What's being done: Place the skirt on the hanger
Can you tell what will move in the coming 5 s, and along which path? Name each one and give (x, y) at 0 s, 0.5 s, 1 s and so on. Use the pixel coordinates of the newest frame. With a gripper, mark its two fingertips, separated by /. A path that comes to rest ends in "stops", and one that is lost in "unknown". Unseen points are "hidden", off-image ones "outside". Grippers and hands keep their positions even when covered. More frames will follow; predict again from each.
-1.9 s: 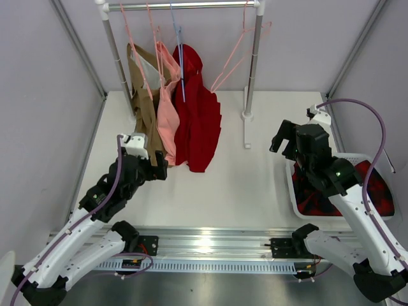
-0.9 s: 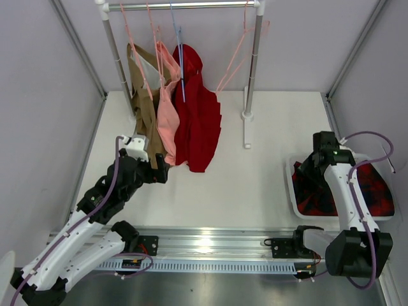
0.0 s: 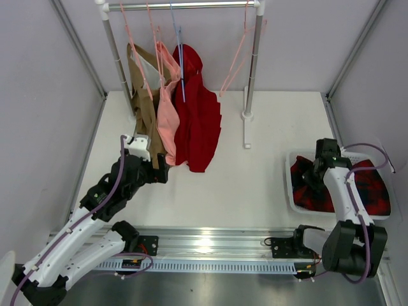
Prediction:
red and black plaid skirt: (340, 186) (331, 175) (328, 151) (313, 114) (255, 133) (235, 167) (234, 180) (234, 175) (234, 172) (227, 168) (215, 169)
robot's left gripper: (145, 162)/(168, 165) (145, 163)/(168, 166) (145, 163)/(168, 166) (145, 163)/(168, 166) (145, 162)/(168, 165) (145, 162)/(168, 165) (165, 165)/(185, 172) (213, 188)/(232, 201) (244, 194)/(263, 208) (228, 188)/(228, 188) (191, 164)/(191, 164)
robot's right gripper: (308, 186)/(308, 186) (319, 158)/(319, 158) (337, 118)/(337, 118) (336, 69)/(336, 69) (265, 96)/(265, 96) (248, 134)/(248, 134) (207, 147)/(218, 146) (251, 138)/(272, 143) (262, 144)/(284, 150) (264, 150)/(281, 154) (249, 181)/(265, 181)

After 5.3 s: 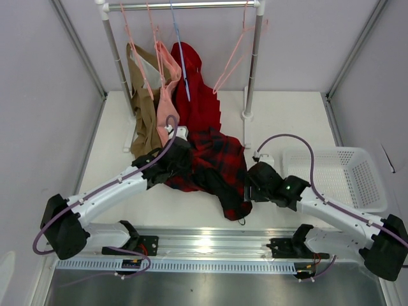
red and black plaid skirt: (207, 170) (207, 170) (207, 170) (209, 170) (216, 174) (228, 191) (231, 188) (229, 187) (229, 185) (229, 175) (209, 147)
robot's left gripper: (190, 165)/(190, 165) (191, 166)/(191, 166) (191, 166)/(191, 166) (192, 167)/(192, 167) (194, 169)/(194, 169) (190, 172)/(194, 173) (179, 179)/(193, 181) (182, 199)/(195, 204) (176, 203)/(189, 205) (187, 182)/(187, 182) (174, 126)/(174, 126)
robot's right gripper: (244, 195)/(259, 194) (241, 204)/(257, 204) (239, 214)/(255, 217) (246, 207)/(246, 207) (242, 164)/(242, 164) (239, 158)/(239, 158) (237, 157)/(237, 157) (236, 153)/(236, 153) (238, 153)/(238, 153) (244, 148)/(244, 148) (245, 95)/(245, 95)

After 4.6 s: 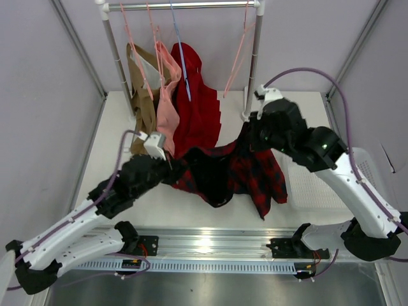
red and black plaid skirt: (228, 171) (201, 137) (204, 173) (203, 177) stops
robot's left gripper: (187, 166)/(187, 166) (171, 124)/(171, 124) (179, 172)/(179, 172) (182, 180)/(182, 180) (179, 183)/(182, 182) (175, 183)/(183, 180) (171, 168)/(184, 166) (185, 96)/(204, 102) (213, 51)/(236, 60) (225, 52)/(247, 60) (229, 55)/(243, 60)
robot's right gripper: (244, 137)/(244, 137) (246, 101)/(246, 101) (243, 164)/(243, 164) (235, 194)/(235, 194) (234, 189)/(249, 191) (241, 182)/(258, 184) (242, 178)/(259, 179) (244, 173)/(260, 175) (247, 172)/(261, 173) (249, 169)/(263, 170) (253, 168)/(265, 169)

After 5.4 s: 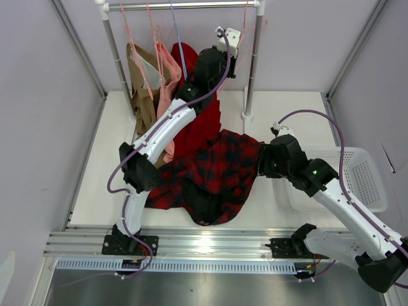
pink wire hanger: (242, 51) (237, 48) (229, 44) (217, 51) (203, 91) (195, 142) (189, 177) (187, 189) (189, 190) stops
robot's left gripper: (235, 56)/(236, 56) (233, 50)/(233, 50) (225, 51)/(225, 51) (216, 54)/(216, 54) (196, 85)/(196, 85) (179, 145)/(179, 145) (174, 180)/(174, 180) (175, 191)/(175, 191) (179, 189)/(179, 189) stops
robot's right gripper: (255, 167)/(266, 168) (255, 167)/(266, 168) (255, 168)/(265, 168) (254, 168)/(264, 168) (256, 168)/(264, 169) (257, 177)/(264, 177) (255, 186)/(261, 186) (247, 192)/(252, 192) (241, 196)/(246, 196) stops

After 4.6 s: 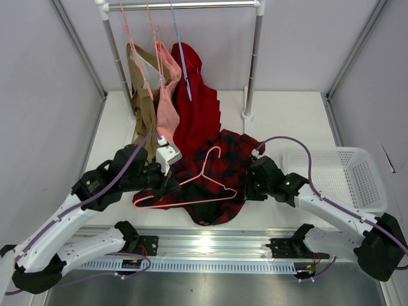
pink wire hanger: (191, 188) (191, 188) (192, 188) (191, 185) (192, 186) (193, 189) (195, 191) (202, 192) (212, 193) (219, 193) (220, 194)
robot's left gripper: (180, 187)/(180, 187) (181, 187)/(181, 187) (182, 187)/(182, 187) (180, 182)/(180, 182) (182, 185)/(182, 185) (183, 187)/(183, 187) (186, 190)/(186, 190) (193, 190)/(193, 190) (201, 191)/(201, 191) (207, 191)/(207, 191) (207, 193)/(207, 193)
robot's right gripper: (239, 197)/(244, 197) (240, 198)/(246, 199) (241, 199)/(243, 199) (242, 199)/(242, 199) (240, 197)/(240, 197) (240, 196)/(240, 196) (240, 196)/(240, 196) (239, 194)/(239, 194) (244, 196)/(244, 196) (247, 194)/(247, 194) (242, 186)/(252, 187)

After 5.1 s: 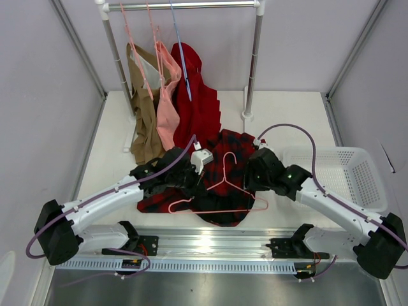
pink wire hanger: (221, 194) (222, 195) (222, 195) (222, 195) (221, 195) (221, 195) (221, 195) (225, 194) (229, 192) (233, 189) (234, 187)
robot's left gripper: (207, 193)/(207, 193) (207, 194)/(207, 194) (208, 194)/(208, 194) (208, 194)/(208, 194) (208, 193)/(208, 193) (207, 193)/(207, 193) (207, 193)/(207, 193) (200, 185)/(206, 190) (183, 179)/(191, 183) (169, 186)/(177, 187) (180, 188)/(186, 189)
robot's right gripper: (241, 184)/(251, 184) (223, 175)/(233, 174) (219, 177)/(225, 176) (220, 178)/(225, 177) (221, 177)/(225, 176) (220, 179)/(224, 179) (221, 179)/(223, 179) (226, 175)/(228, 175) (231, 176)/(233, 175) (237, 171)/(239, 171) (240, 167)/(242, 167)

